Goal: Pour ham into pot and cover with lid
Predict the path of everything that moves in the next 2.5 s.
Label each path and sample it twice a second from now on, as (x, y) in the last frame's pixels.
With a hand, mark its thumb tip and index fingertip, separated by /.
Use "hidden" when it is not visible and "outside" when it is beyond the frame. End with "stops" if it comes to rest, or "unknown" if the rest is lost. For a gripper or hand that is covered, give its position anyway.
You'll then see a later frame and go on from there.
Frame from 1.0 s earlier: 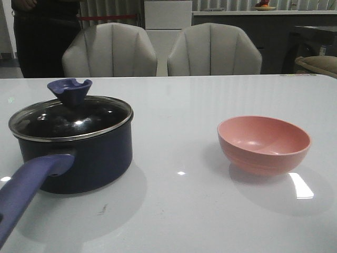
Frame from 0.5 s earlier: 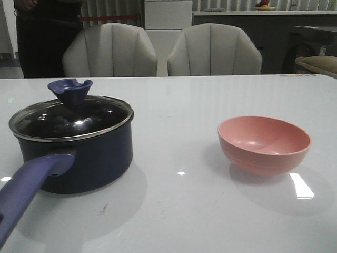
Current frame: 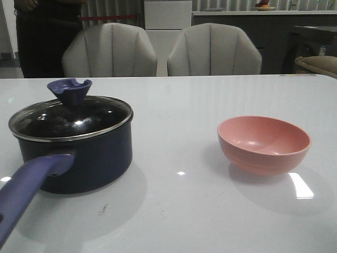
bystander's hand: (38, 4)/(35, 7) (37, 5)/(35, 9) (28, 3)/(26, 7) (19, 1)/(17, 6) (17, 1)/(15, 6) (15, 2)/(12, 6)

